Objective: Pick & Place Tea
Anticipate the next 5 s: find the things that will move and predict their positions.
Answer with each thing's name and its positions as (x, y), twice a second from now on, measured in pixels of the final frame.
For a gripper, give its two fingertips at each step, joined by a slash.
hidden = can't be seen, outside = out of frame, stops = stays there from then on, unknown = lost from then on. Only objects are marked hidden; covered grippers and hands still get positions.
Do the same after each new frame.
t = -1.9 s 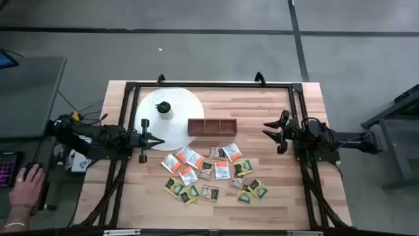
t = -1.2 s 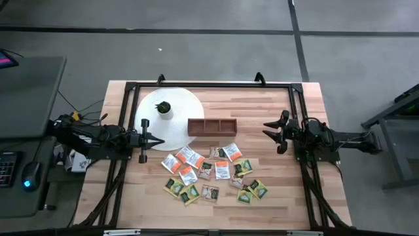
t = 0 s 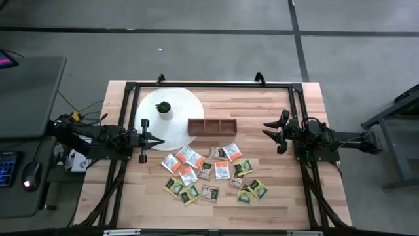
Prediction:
robot's left gripper: (165, 143)/(165, 143) (165, 142)/(165, 142) (164, 145)/(164, 146) (158, 143)/(158, 144) (156, 149)/(156, 149) (155, 155)/(156, 161) (159, 162)/(161, 167) (159, 160)/(162, 165) (158, 161)/(163, 164) (159, 162)/(164, 165) (161, 162)/(166, 166)

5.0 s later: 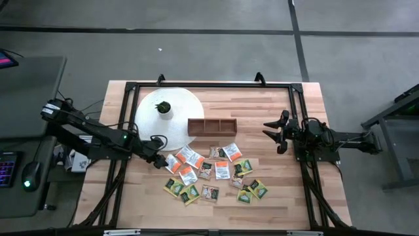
white and orange tea packet: (172, 163) (173, 164) (173, 162) (170, 161) (173, 148) (184, 136) (194, 129) (198, 125) stops
robot's left gripper: (161, 162)/(166, 166) (163, 162)/(167, 165) (165, 162)/(165, 162) (164, 159)/(164, 159) (165, 140)/(165, 140) (180, 126)/(180, 126) (191, 118)/(191, 118) (193, 115)/(193, 115) (194, 118)/(194, 118) stops

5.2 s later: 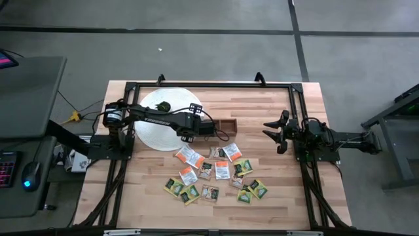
robot's left gripper: (194, 117)/(193, 120) (192, 116)/(190, 122) (193, 147)/(188, 151) (191, 156)/(185, 158) (194, 150)/(189, 153) (197, 148)/(189, 154) (197, 147)/(189, 154) (196, 148)/(188, 155) (193, 148)/(186, 155) (192, 150)/(188, 155) (189, 149)/(187, 151)

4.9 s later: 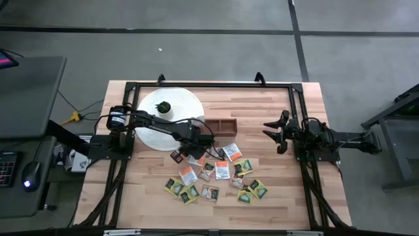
robot's left gripper: (189, 149)/(187, 151) (187, 149)/(187, 149) (187, 142)/(187, 142) (192, 127)/(192, 127) (198, 119)/(198, 119) (201, 116)/(201, 116) (201, 117)/(201, 117) (200, 117)/(200, 117) (199, 118)/(199, 118) (199, 120)/(198, 120) (199, 116)/(198, 122)

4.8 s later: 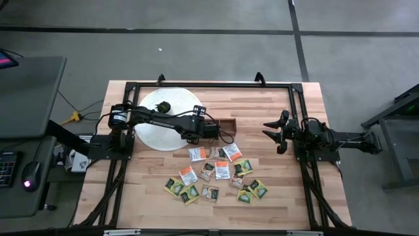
robot's left gripper: (199, 118)/(198, 121) (198, 114)/(197, 121) (193, 121)/(195, 128) (183, 143)/(187, 146) (184, 153)/(188, 153) (190, 156)/(195, 156) (188, 158)/(194, 157) (189, 156)/(194, 156) stops

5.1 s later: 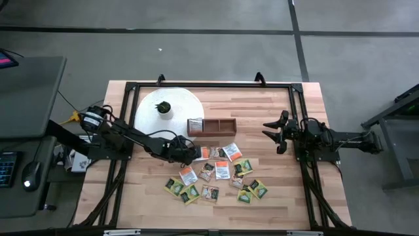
robot's left gripper: (191, 155)/(197, 154) (190, 156)/(196, 155) (188, 156)/(194, 156) (187, 156)/(193, 156) (188, 155)/(193, 156) (189, 154)/(190, 154) (189, 153)/(189, 153) (189, 147)/(189, 147) (188, 140)/(188, 140) (190, 127)/(190, 127) (192, 117)/(192, 117)

